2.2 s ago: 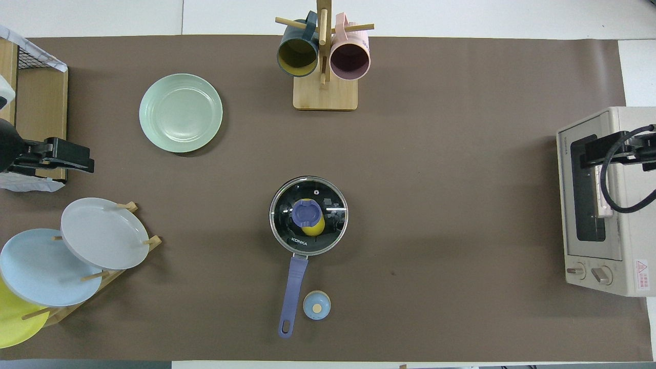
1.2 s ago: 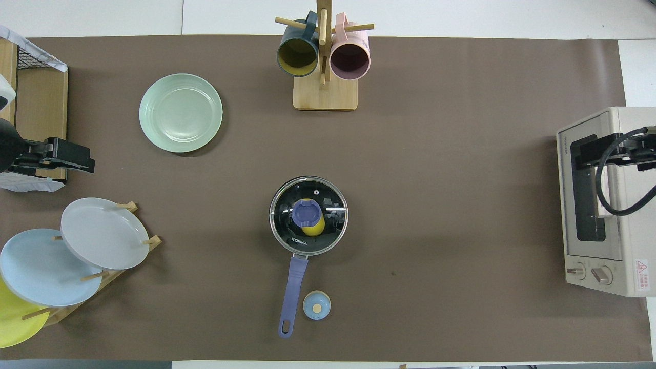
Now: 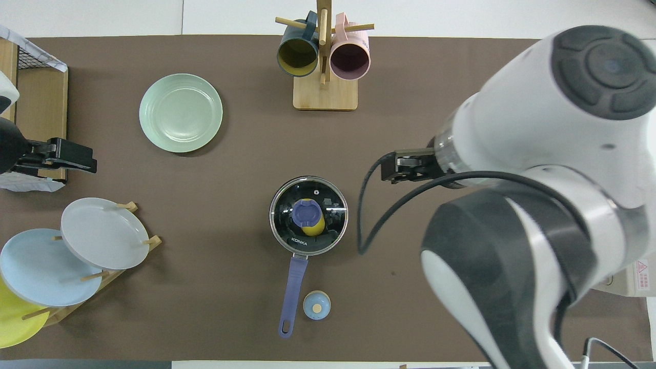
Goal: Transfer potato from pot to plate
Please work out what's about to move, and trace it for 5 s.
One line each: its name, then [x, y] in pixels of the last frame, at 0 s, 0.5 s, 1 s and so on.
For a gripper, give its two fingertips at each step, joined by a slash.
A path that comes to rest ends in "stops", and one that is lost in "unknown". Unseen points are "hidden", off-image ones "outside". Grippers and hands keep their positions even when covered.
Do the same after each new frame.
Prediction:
robot's right gripper: [448, 177]/[395, 177] [339, 202]/[290, 201] [326, 206]/[281, 206] [319, 212]/[277, 214] [320, 213]/[279, 215] [324, 212]/[284, 215] [322, 213]/[287, 215] [330, 204]/[289, 207] [328, 204]/[288, 207] [321, 206]/[293, 208] [322, 204]/[294, 205]

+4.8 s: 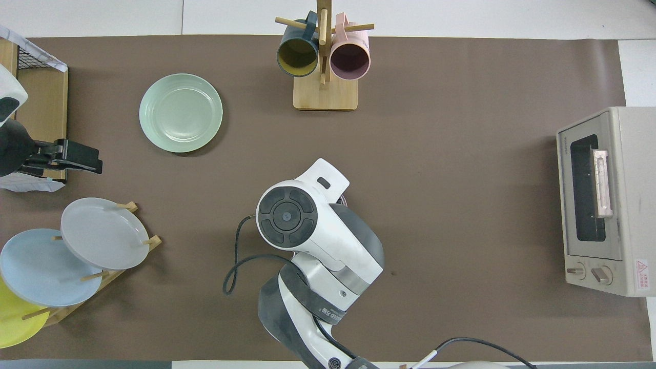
glass lid with blue knob: [309, 214] [336, 190] [383, 188] [429, 185] [464, 184] stops
yellow potato: hidden [310, 218] [310, 218] [310, 218] [310, 218] [310, 218] [310, 218] [310, 218] [309, 218] [290, 199] [232, 159]
robot's left gripper: [94, 165]/[38, 167] [94, 165]/[38, 167] [172, 169]/[119, 178] [271, 192]/[225, 207] [322, 200]/[286, 217] [323, 205]/[288, 224] [318, 203]/[285, 222] [320, 203]/[288, 222] [315, 207]/[296, 219] [315, 198]/[295, 210] [229, 132]/[203, 147]
robot's right gripper: [321, 206]/[293, 208] [354, 176]/[325, 179] [436, 143]/[407, 150] [470, 153]/[444, 160] [479, 172]/[454, 178] [483, 174]/[450, 182] [509, 162]/[467, 172] [572, 164]/[520, 172] [593, 175]/[539, 180] [607, 171]/[553, 174] [614, 168]/[558, 171]

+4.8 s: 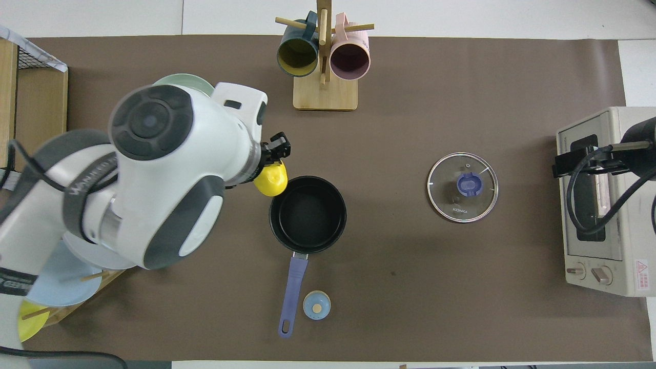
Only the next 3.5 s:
yellow potato: [270, 176] [165, 126] [168, 115] [172, 113] [175, 112] stops
robot's left gripper: [274, 158]/[250, 172] [166, 112]/[141, 121] [173, 105]/[151, 109] [177, 103]/[156, 106] [184, 104]/[153, 108] [121, 100]/[75, 108] [78, 161]/[21, 171] [85, 167]/[28, 176]
robot's right gripper: [612, 168]/[557, 171] [618, 169]/[562, 172] [612, 169]/[557, 172] [615, 169]/[559, 171] [632, 168]/[575, 168] stops

